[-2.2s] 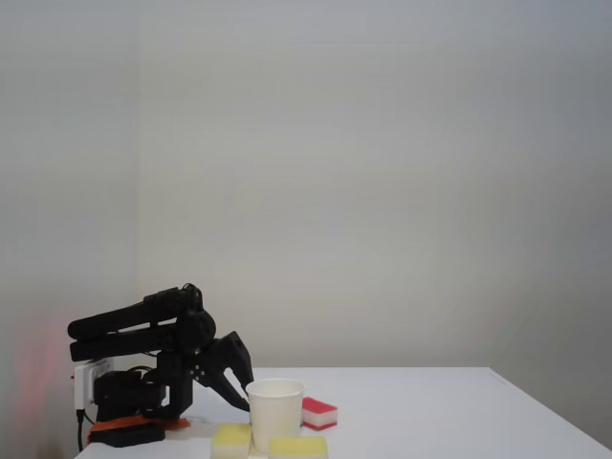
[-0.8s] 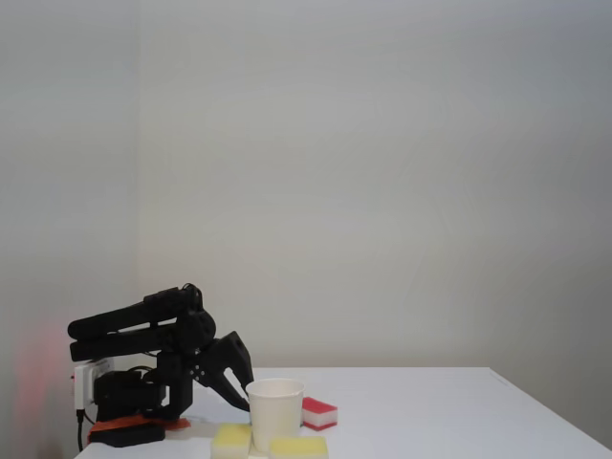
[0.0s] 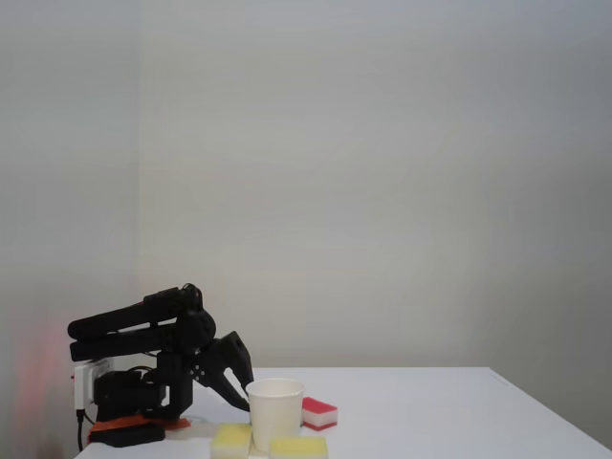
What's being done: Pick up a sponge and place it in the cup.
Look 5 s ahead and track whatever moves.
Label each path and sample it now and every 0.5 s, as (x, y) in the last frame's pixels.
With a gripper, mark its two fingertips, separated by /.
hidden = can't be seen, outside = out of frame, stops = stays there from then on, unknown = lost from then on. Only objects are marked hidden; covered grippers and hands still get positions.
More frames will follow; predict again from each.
yellow and white sponge: (297, 452) (297, 452) (297, 452) (297, 452) (297, 452) (297, 452) (297, 452) (297, 452) (305, 453) (315, 454) (346, 450)
black robot gripper: (250, 410)/(253, 406) (238, 383)/(244, 383) (244, 320)/(250, 321) (264, 349)/(270, 350) (284, 377)/(290, 379) (292, 399)/(302, 401) (279, 411)/(303, 412) (267, 424)/(304, 422) (272, 440)/(316, 440) (281, 457)/(330, 457) (315, 457)/(337, 457)

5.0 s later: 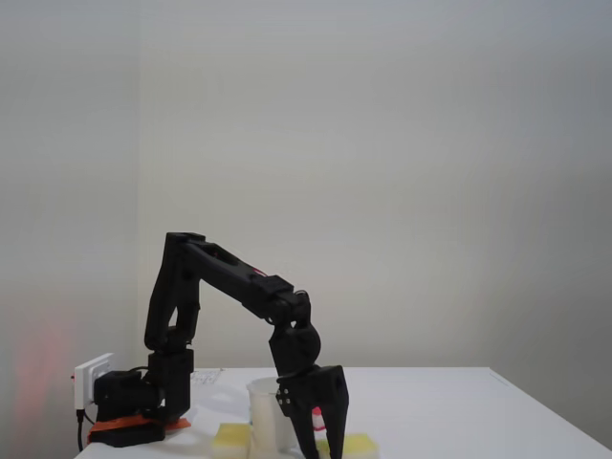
yellow and white sponge: (346, 450) (355, 448) (355, 448) (355, 442) (355, 437) (336, 424) (304, 405) (273, 385) (267, 381) (267, 375) (266, 382)
black robot gripper: (315, 457)/(337, 457) (327, 457)/(334, 457) (315, 417)/(359, 419) (329, 424)/(361, 427) (344, 430)/(363, 436) (325, 420)/(347, 424) (284, 397)/(317, 399) (243, 375)/(287, 374) (254, 346)/(276, 345) (251, 364)/(258, 361) (241, 387)/(249, 383)

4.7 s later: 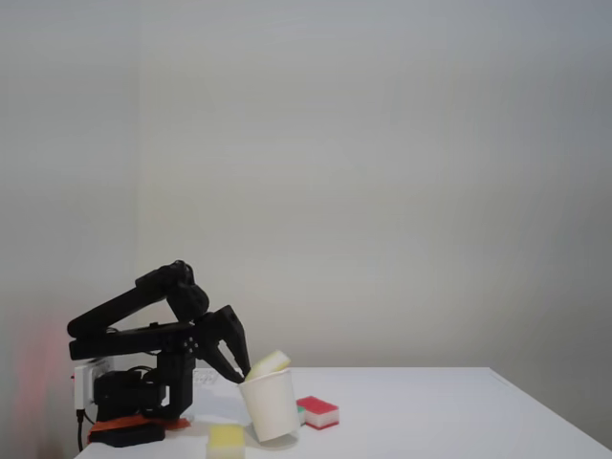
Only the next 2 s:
yellow and white sponge: (268, 371) (265, 390) (263, 409) (262, 417) (262, 417)
white paper cup: (271, 404) (276, 411) (282, 417) stops
black robot gripper: (241, 382)/(249, 378) (241, 390)/(249, 386) (242, 398)/(249, 394) stops

